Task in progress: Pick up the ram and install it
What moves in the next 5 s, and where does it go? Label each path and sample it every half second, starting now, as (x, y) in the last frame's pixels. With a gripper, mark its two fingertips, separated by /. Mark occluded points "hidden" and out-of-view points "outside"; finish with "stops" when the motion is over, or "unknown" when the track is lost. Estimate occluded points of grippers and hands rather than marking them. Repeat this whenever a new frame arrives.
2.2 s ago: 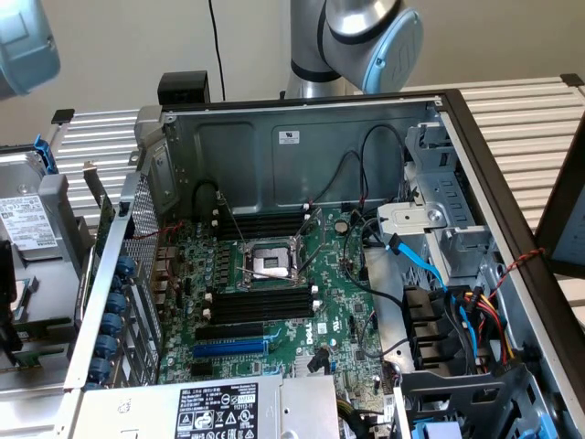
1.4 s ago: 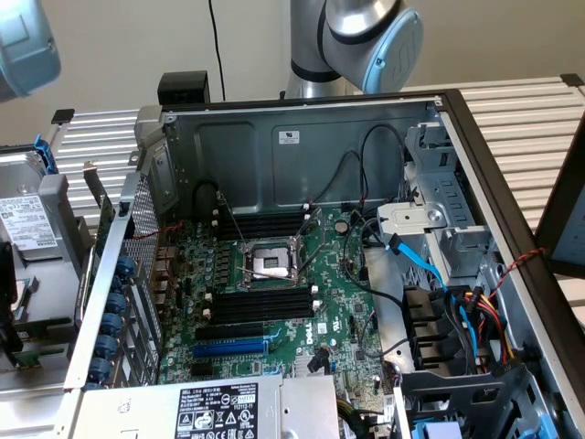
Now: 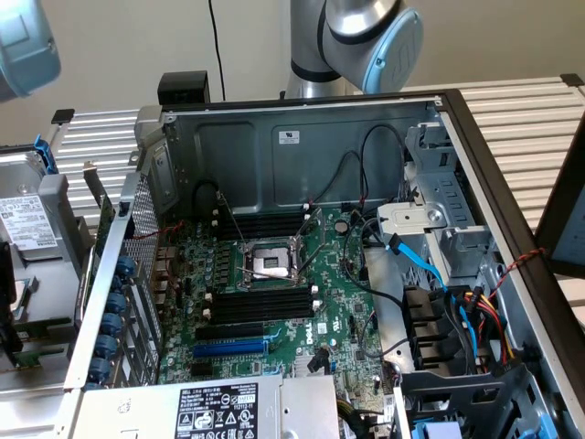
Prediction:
black robot gripper: (16, 366)/(22, 350) (17, 364)/(21, 352) (18, 363)/(21, 354) (18, 361)/(20, 355) (18, 360)/(20, 356) (18, 360)/(20, 356) (18, 360)/(20, 356) (18, 360)/(20, 356) (17, 359)/(19, 354) (14, 356)/(16, 352) (13, 353)/(14, 349)

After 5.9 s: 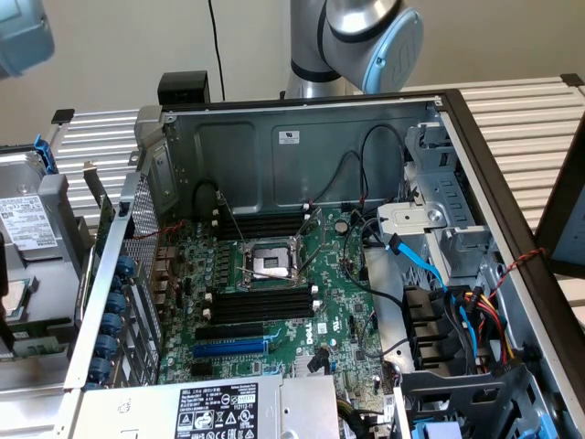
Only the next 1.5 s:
green RAM stick: (10, 349) (8, 346) (5, 341) (2, 336)
black robot gripper: (11, 349)/(13, 345) (9, 346)/(11, 341) (5, 340)/(7, 336) (2, 335)/(4, 330)

